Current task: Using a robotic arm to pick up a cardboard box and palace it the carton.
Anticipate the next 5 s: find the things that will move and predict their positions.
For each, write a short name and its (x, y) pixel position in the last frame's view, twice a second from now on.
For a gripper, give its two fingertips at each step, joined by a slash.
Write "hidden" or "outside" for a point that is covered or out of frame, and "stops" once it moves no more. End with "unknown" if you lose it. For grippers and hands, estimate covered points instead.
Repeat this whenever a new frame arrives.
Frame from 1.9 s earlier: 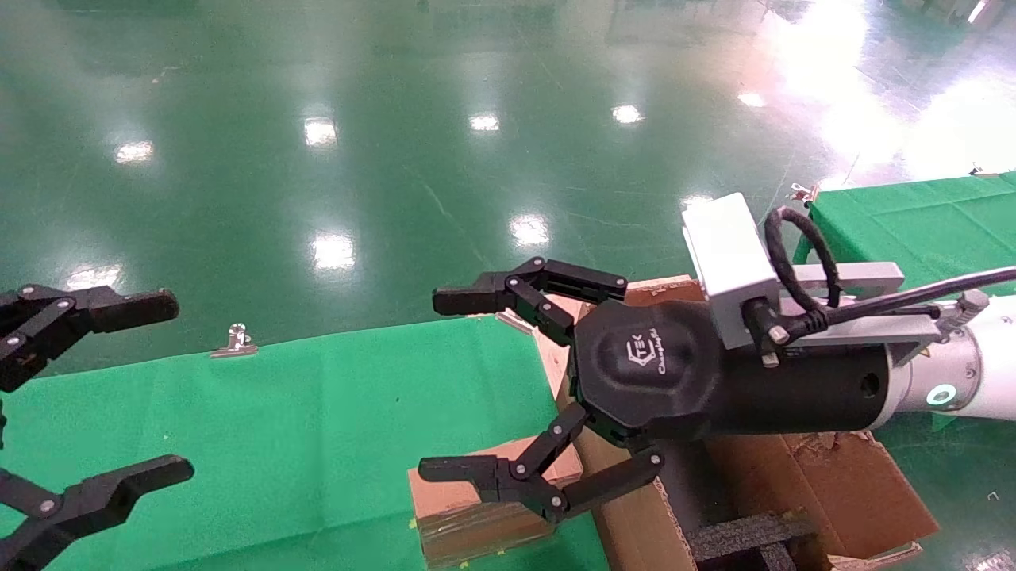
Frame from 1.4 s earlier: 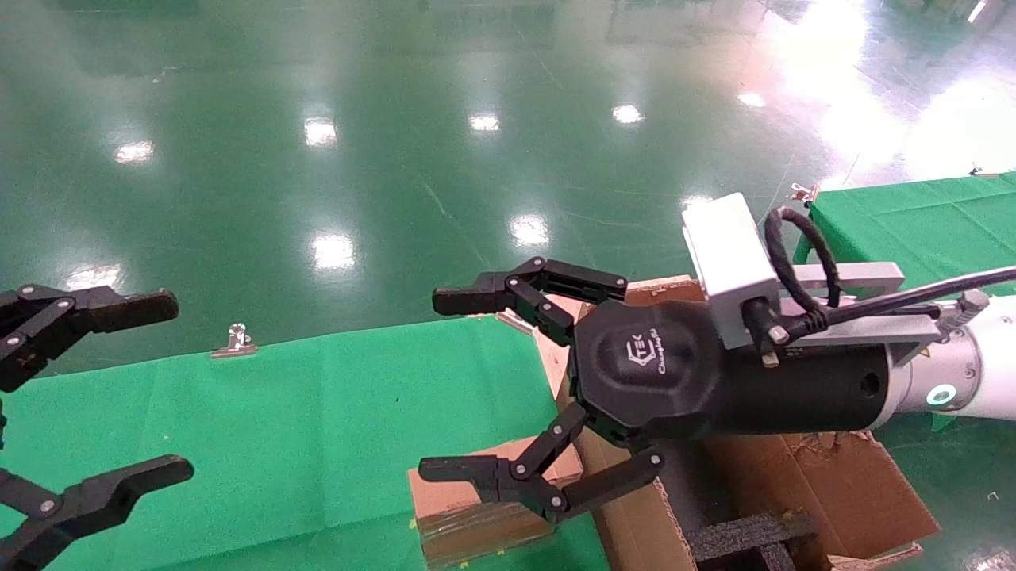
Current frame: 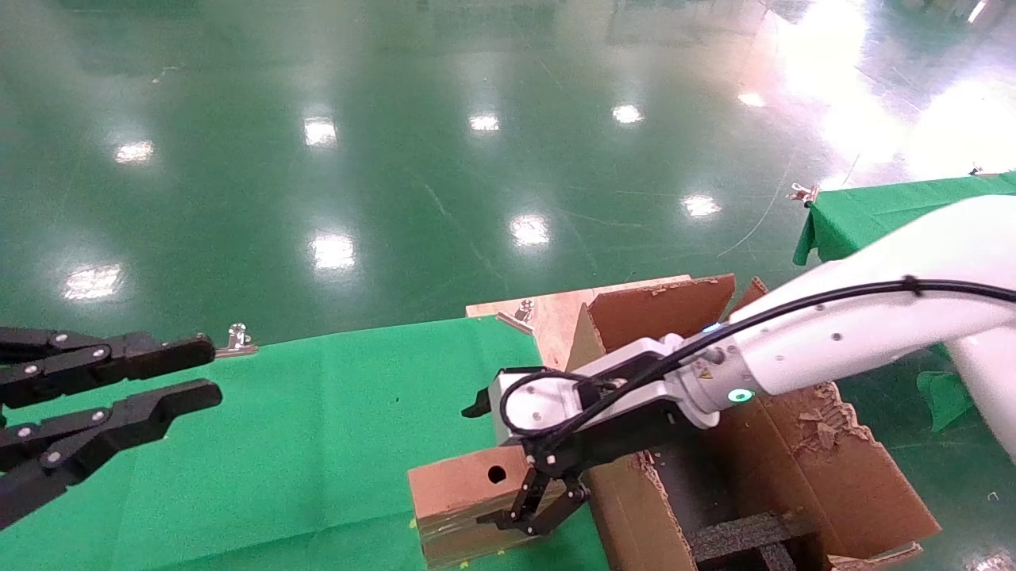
small brown cardboard box: (494, 501) (494, 501) (494, 501) (494, 501) (494, 488) (483, 442) (474, 316) (567, 293) (703, 310) (806, 332) (814, 346)
robot's left gripper: (85, 427)/(80, 378) (87, 407)/(86, 396) (87, 406)/(86, 396) (85, 426)/(81, 378) (68, 465)/(60, 353) (48, 493)/(40, 339) stops
robot's right gripper: (489, 515)/(475, 431) (516, 504)/(493, 431) (520, 508)/(495, 436) (515, 503)/(494, 443) (507, 492)/(496, 458) (496, 444)/(490, 428) (499, 325)/(492, 310) (576, 301)/(570, 286) (748, 302)/(744, 288) (832, 338)/(829, 324) (818, 354)/(819, 343)

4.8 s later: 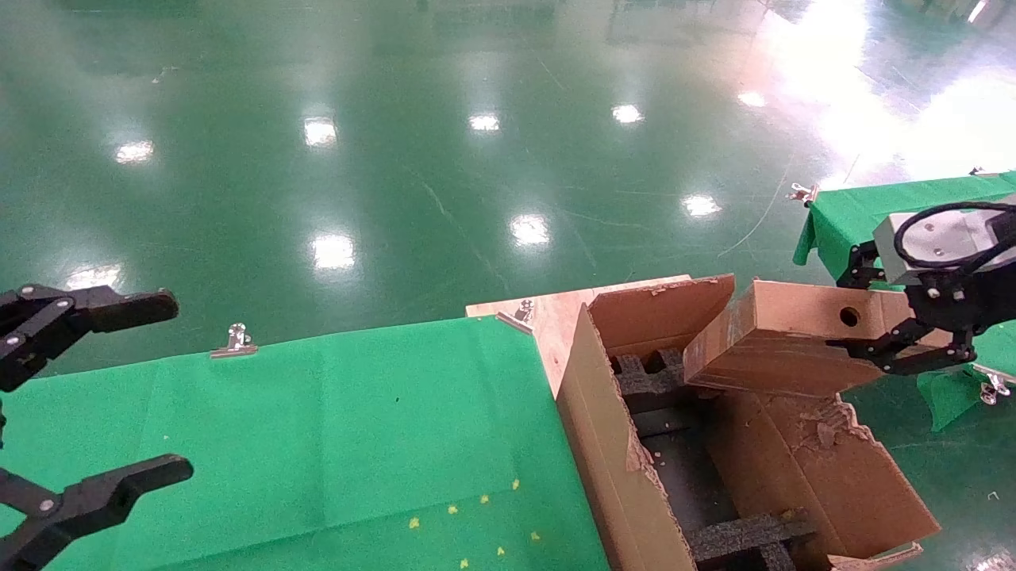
small brown cardboard box: (811, 338) (819, 357) (826, 377) (824, 392) (809, 400) (795, 408) (782, 416) (769, 425) (757, 436) (752, 446) (751, 447)
robot's right gripper: (827, 346)/(825, 333) (821, 364)/(825, 356) (836, 370)/(843, 365) (832, 378)/(841, 375) (820, 384)/(828, 381) (801, 388)/(810, 386) (779, 398)/(787, 395) (764, 412)/(772, 410) (750, 430)/(757, 427) (744, 443)/(750, 441) (741, 447)/(747, 444)

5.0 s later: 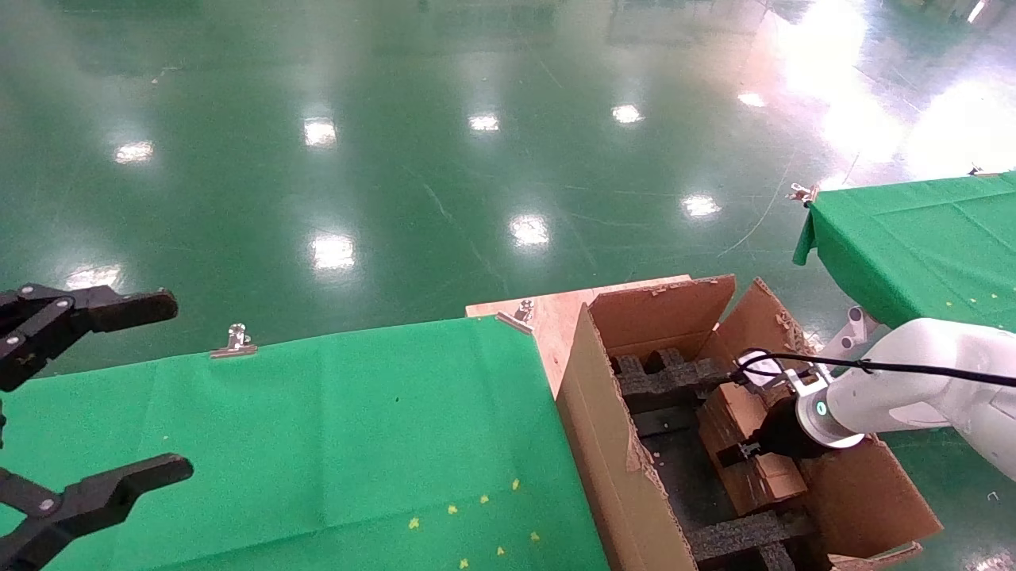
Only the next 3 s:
small brown cardboard box: (751, 447) (749, 446) (744, 458) (740, 468) stops
robot's right gripper: (741, 447)/(747, 444) (739, 443)/(754, 437) (736, 425)/(767, 410) (691, 353)/(733, 333) (607, 321)/(646, 300) (575, 326)/(610, 303) (503, 351)/(533, 309)

